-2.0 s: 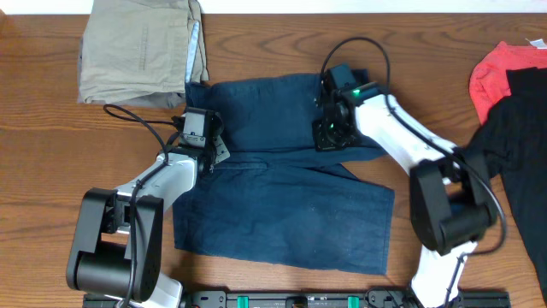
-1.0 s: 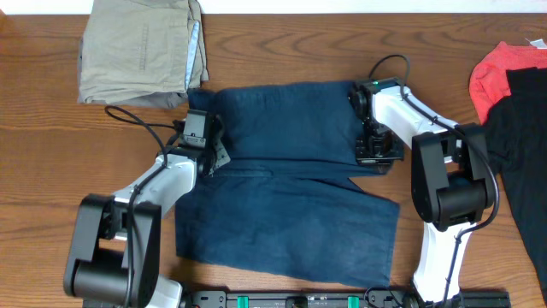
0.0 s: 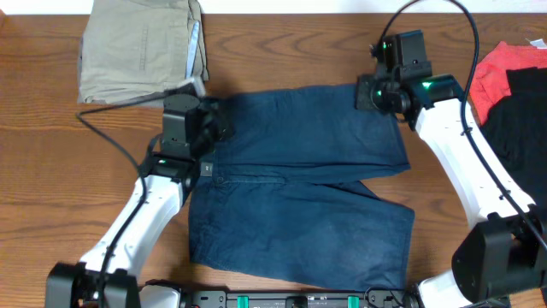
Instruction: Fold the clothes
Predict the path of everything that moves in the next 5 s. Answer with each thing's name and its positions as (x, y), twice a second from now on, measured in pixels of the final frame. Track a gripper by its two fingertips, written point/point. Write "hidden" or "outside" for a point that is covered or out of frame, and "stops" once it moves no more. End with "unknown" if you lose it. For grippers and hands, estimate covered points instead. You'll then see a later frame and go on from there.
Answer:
navy blue shorts: (298, 188) (298, 188) (298, 188) (298, 188) (298, 188) (293, 187) (291, 187) (291, 186) (288, 181) (285, 177) (283, 178)
robot's left gripper: (229, 105)/(229, 105) (285, 115)/(286, 115) (288, 129)/(289, 129) (278, 129)/(278, 129) (257, 130)/(257, 130) (233, 131)/(234, 131) (240, 100)/(241, 100) (254, 115)/(255, 115) (229, 108)/(230, 108) (227, 107)/(228, 107) (216, 118)/(223, 115)
robot's right gripper: (358, 88)/(358, 88) (297, 105)/(297, 105) (299, 119)/(299, 119) (324, 127)/(324, 127) (369, 124)/(369, 124) (402, 138)/(402, 138) (365, 81)/(365, 82) (317, 96)/(318, 96) (348, 95)/(348, 95) (366, 103)/(366, 103) (406, 107)/(406, 107)

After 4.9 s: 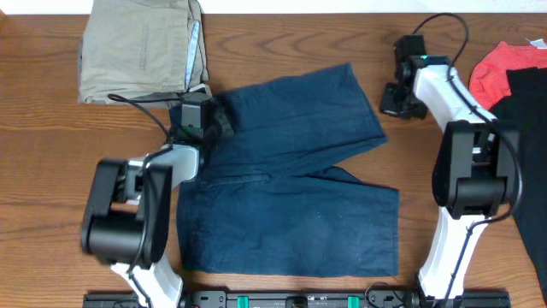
robot's left gripper: (220, 117)/(224, 115) (186, 132)/(224, 120) (165, 206)/(206, 189) (169, 224)/(209, 204) (194, 199)/(205, 194) (205, 172)/(206, 172) (208, 156)/(209, 156) (208, 164)/(214, 161) (210, 154)/(221, 149) (207, 145)/(227, 136) (197, 151)/(229, 137)
robot's right gripper: (400, 112)/(400, 112) (396, 84)/(439, 99) (389, 119)/(430, 130) (362, 167)/(381, 171) (337, 166)/(337, 166) (334, 137)/(334, 137) (337, 125)/(337, 125) (367, 122)/(367, 122) (396, 120)/(396, 120) (388, 107)/(388, 107) (337, 110)/(337, 110)

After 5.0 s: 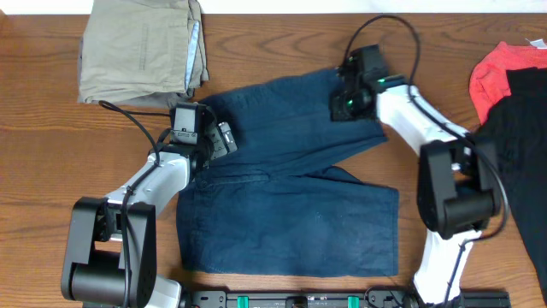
navy blue shorts: (283, 178) (283, 178) (284, 177) (289, 176) (292, 176) (299, 175) (305, 174) stops
robot's left gripper: (197, 151)/(229, 137) (196, 152)/(229, 137) (197, 152)/(229, 136) (215, 138)/(237, 127) (227, 131)/(249, 123) (239, 124)/(258, 118) (248, 104)/(266, 98) (227, 94)/(250, 86) (194, 143)/(232, 131) (176, 181)/(214, 167) (177, 179)/(214, 165)
robot's right gripper: (337, 110)/(337, 110) (346, 111)/(346, 111) (362, 102)/(362, 102) (371, 101)/(371, 101) (375, 104)/(375, 104) (387, 107)/(387, 107) (392, 113)/(392, 113) (391, 93)/(430, 102) (385, 117)/(385, 117) (356, 136)/(356, 136) (350, 118)/(350, 118)

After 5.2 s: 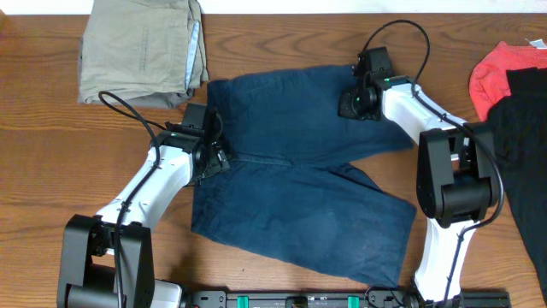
navy blue shorts: (305, 171) (321, 152) (331, 144) stops
robot's left gripper: (177, 178)/(214, 164) (178, 179)/(215, 165) (189, 177)/(225, 164) (193, 180)/(231, 169) (185, 191)/(225, 180) (206, 205)/(243, 196) (213, 216)/(250, 206) (217, 207)/(248, 198) (227, 203)/(237, 200) (233, 202)/(234, 202) (233, 202)/(234, 202)
robot's right gripper: (347, 108)/(347, 108) (356, 82)/(356, 82) (364, 75)/(398, 85) (378, 68)/(415, 79) (361, 70)/(405, 76) (405, 112)/(460, 121) (396, 134)/(442, 147) (416, 133)/(459, 154) (401, 161)/(440, 184) (384, 194)/(419, 217) (410, 202)/(447, 232)

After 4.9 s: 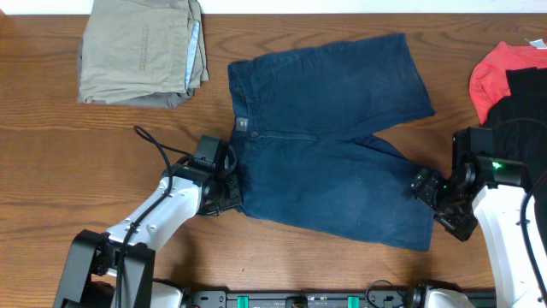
navy blue shorts: (332, 143) (332, 143) (332, 143) (332, 143) (332, 143) (324, 146) (311, 152) (302, 158) (306, 148) (301, 141) (298, 138)
robot's left gripper: (233, 202)/(234, 202) (233, 202)/(234, 202) (233, 202)/(234, 201) (233, 202)/(234, 201) (233, 202)/(234, 201) (228, 209)/(229, 208) (219, 213)/(220, 213) (210, 233)/(211, 232) (199, 207)/(200, 207) (190, 190)/(191, 190) (194, 156)/(195, 156)
robot's right gripper: (410, 197)/(447, 226) (408, 222)/(439, 257) (409, 223)/(436, 259) (408, 227)/(428, 254) (416, 230)/(425, 242) (415, 232)/(415, 232) (415, 228)/(415, 228) (432, 205)/(432, 205) (445, 147)/(445, 147) (402, 94)/(402, 94) (390, 80)/(390, 80)

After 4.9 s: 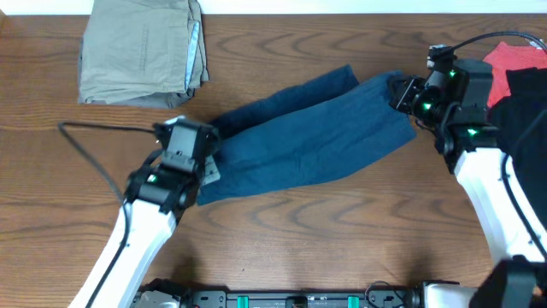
navy blue shorts: (299, 139) (291, 137) (288, 137) (287, 135) (286, 134) (285, 135) (282, 136) (283, 146) stops
robot's left gripper: (193, 161)/(194, 160) (191, 151)/(192, 151) (166, 159)/(200, 142) (180, 143)/(193, 136) (207, 150)/(211, 148) (212, 168)/(212, 168) (210, 174)/(211, 173) (203, 186)/(204, 186) (201, 169)/(202, 169) (204, 162)/(205, 162) (208, 169)/(209, 169)
robot's right gripper: (392, 79)/(392, 79) (378, 82)/(378, 82) (356, 81)/(387, 92) (351, 80)/(380, 90) (330, 97)/(359, 107) (350, 118)/(350, 118) (354, 137)/(354, 137) (376, 157)/(376, 157) (381, 152)/(381, 152) (319, 75)/(321, 75) (267, 116)/(269, 115)

